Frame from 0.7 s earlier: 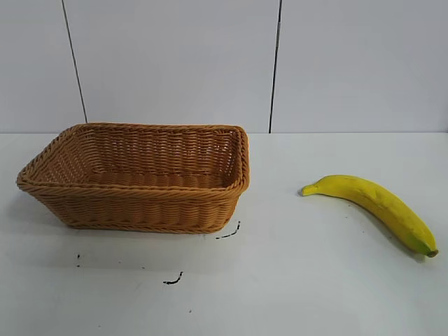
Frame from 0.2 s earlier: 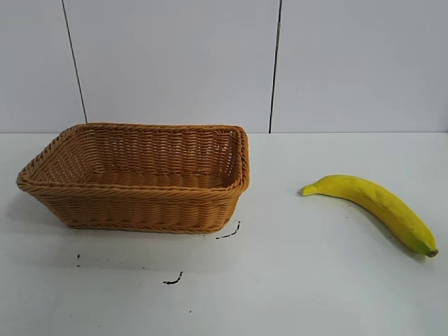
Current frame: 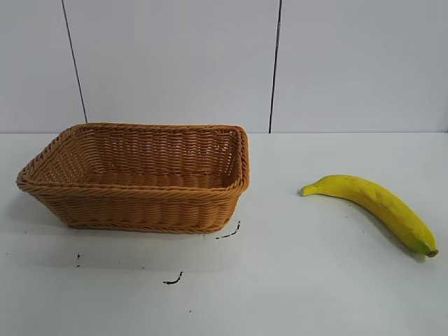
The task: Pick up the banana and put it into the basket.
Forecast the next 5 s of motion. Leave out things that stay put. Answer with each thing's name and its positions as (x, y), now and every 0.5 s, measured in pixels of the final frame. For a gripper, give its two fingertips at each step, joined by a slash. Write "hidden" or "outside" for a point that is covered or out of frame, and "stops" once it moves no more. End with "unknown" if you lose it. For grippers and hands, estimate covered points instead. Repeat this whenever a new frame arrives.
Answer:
yellow banana: (379, 207) (379, 207) (379, 207) (379, 207) (379, 207) (379, 207) (378, 207) (368, 165) (357, 114) (330, 76) (250, 75)
robot's right gripper: outside outside outside (389, 127)/(426, 117) (374, 153)/(407, 142) (354, 207)/(386, 198) (355, 210)/(381, 203) (368, 208)/(382, 204) (363, 124)/(379, 120) (323, 74)/(338, 69) (240, 80)/(252, 72)

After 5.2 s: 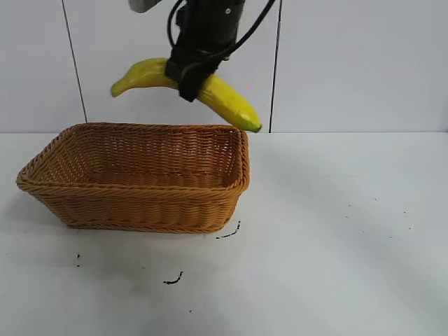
yellow banana: (191, 88) (151, 119) (146, 154) (146, 168) (146, 172) stops
robot's right gripper: (186, 95)/(196, 84) (144, 122)/(153, 109) (145, 160)/(154, 147) (136, 155)/(157, 130) (149, 117)/(186, 109) (265, 105)/(297, 101) (344, 105)/(379, 104) (370, 94)/(409, 93) outside outside outside

